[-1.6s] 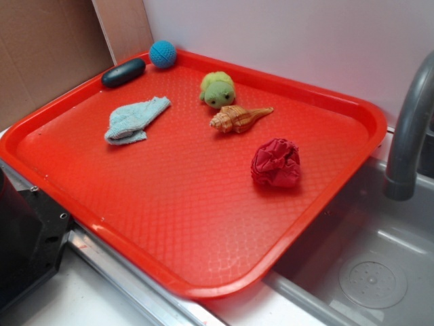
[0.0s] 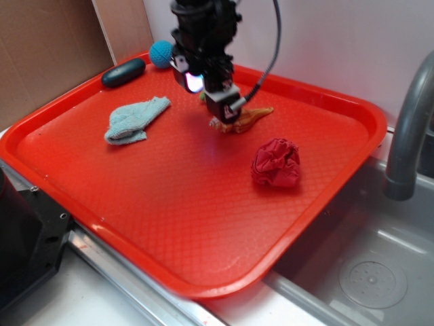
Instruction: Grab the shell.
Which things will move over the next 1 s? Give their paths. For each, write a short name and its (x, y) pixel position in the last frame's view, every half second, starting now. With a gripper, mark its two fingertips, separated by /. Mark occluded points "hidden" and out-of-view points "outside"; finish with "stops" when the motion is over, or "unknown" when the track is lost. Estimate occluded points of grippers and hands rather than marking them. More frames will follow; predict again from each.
robot's right gripper: (202, 90)/(231, 112) (219, 114)/(244, 140) (228, 114)/(251, 140)

